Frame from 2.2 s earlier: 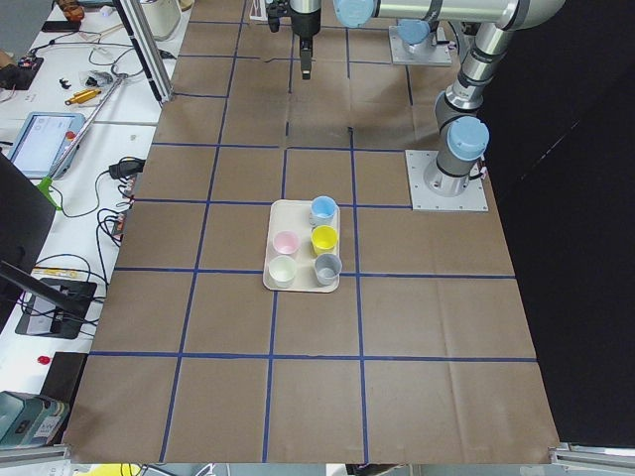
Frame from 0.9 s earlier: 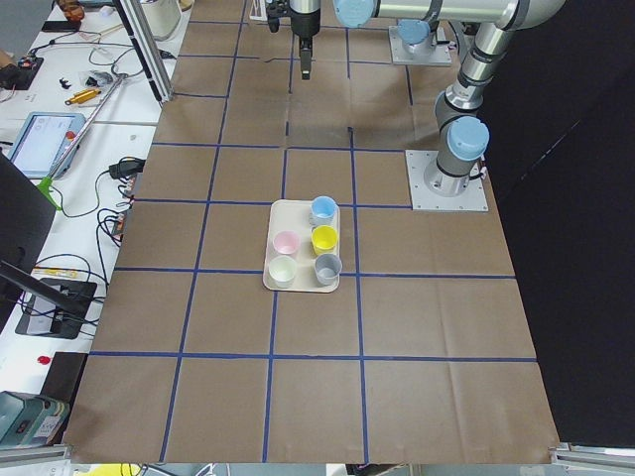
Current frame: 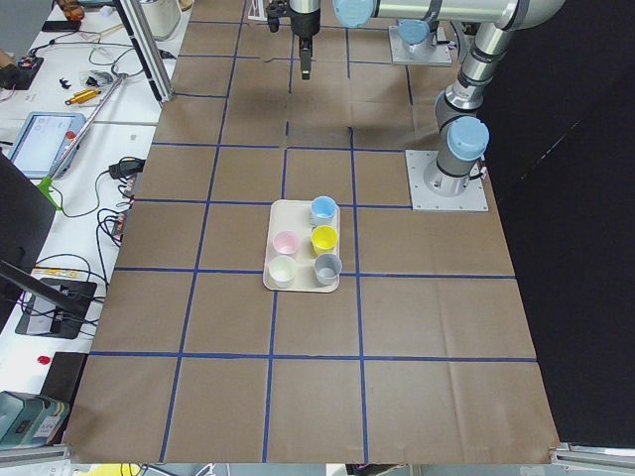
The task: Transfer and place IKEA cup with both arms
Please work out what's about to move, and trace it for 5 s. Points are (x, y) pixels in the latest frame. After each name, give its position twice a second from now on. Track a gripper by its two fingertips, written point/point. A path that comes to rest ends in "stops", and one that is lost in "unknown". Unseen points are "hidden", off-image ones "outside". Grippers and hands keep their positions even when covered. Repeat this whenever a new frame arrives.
robot's left gripper: (306, 79)/(307, 60) (307, 78)/(308, 57) (308, 75)/(309, 53) (311, 79)/(313, 52) (322, 97)/(328, 66) (318, 87)/(321, 55) (305, 55)/(304, 24) (297, 28)/outside (292, 11)/outside outside outside

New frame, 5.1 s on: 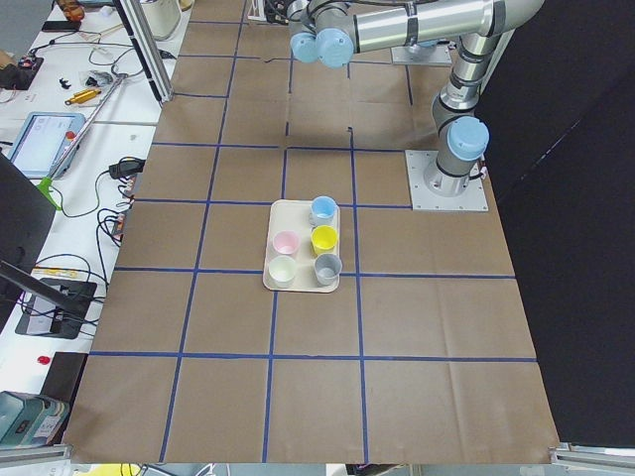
light blue cup: hidden hidden hidden hidden hidden hidden hidden hidden (295, 142) (294, 166) (292, 190)
robot's left gripper: outside outside outside outside outside outside (314, 14)/(314, 13) (308, 83)/(308, 82) (296, 138)/(296, 137) (288, 184)/(288, 183) (290, 201)/(290, 201)

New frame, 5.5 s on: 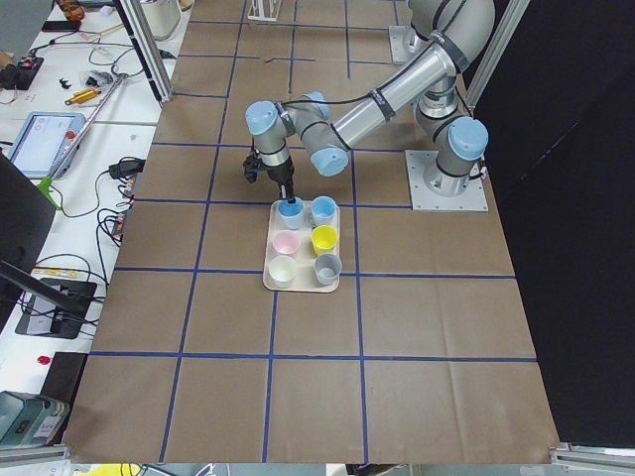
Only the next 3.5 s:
robot's left gripper: (292, 202)/(292, 201) (291, 200)/(291, 198) (287, 204)/(288, 188) (289, 169)/(291, 148) (293, 102)/(296, 81) (307, 73)/(311, 54) (318, 82)/(320, 62) (314, 84)/(315, 64)

